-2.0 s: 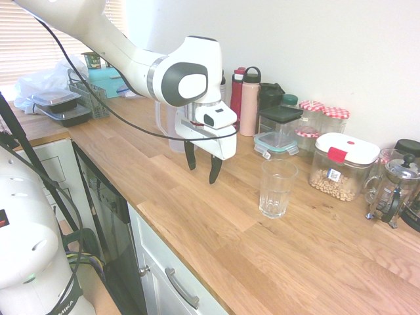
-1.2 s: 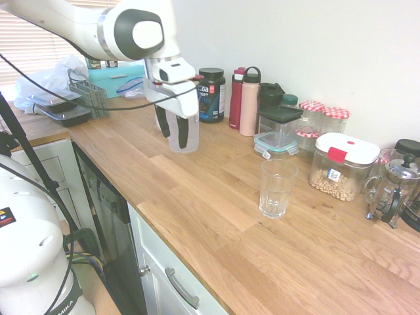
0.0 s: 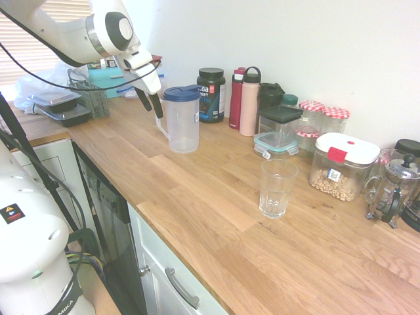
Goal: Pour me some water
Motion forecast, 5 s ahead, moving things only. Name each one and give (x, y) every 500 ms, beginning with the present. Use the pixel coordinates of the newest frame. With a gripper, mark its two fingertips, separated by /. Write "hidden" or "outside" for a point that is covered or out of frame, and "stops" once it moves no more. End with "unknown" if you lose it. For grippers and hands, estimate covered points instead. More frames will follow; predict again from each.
clear pitcher with blue lid: (181, 119) (181, 119) (181, 119) (178, 117) (169, 111) (174, 115) (196, 133) (234, 162) (277, 179) (306, 184) (313, 185)
gripper: (161, 113)/(150, 107) (169, 118)/(158, 112) (166, 116)/(160, 112) (162, 112)/(160, 111) (153, 103)/(151, 102) (149, 96)/(147, 95) (180, 124)/(177, 123) (226, 155)/(222, 154) (283, 172)/(279, 172) (317, 159)/(312, 160) (316, 152)/(313, 153)

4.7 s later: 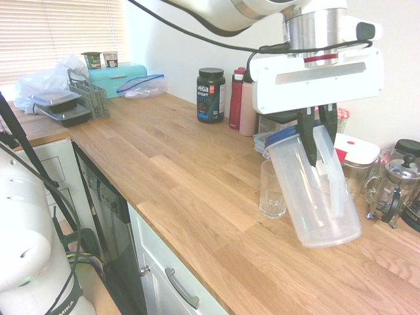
clear pitcher with blue lid: (312, 184) (314, 186) (316, 182) (318, 176) (335, 179) (367, 187) (352, 188) (285, 156) (243, 132) (202, 107) (191, 109)
gripper: (319, 155)/(315, 156) (315, 154)/(312, 155) (318, 155)/(314, 156) (323, 152)/(319, 153) (334, 160)/(329, 160) (352, 170)/(347, 169) (334, 170)/(330, 168) (264, 147)/(261, 145) (188, 96)/(186, 95) (182, 97)/(180, 96) (173, 100)/(171, 99)

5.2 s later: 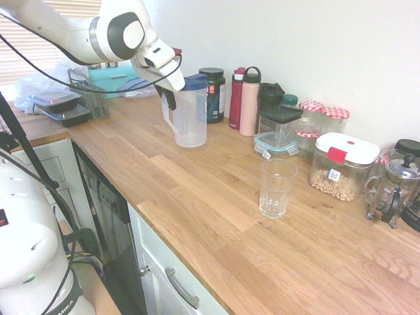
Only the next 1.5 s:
clear pitcher with blue lid: (188, 110) (186, 114) (185, 119) (188, 121)
gripper: (172, 104)/(171, 104) (170, 108)/(168, 107) (170, 113)/(169, 112) (173, 116)/(172, 115)

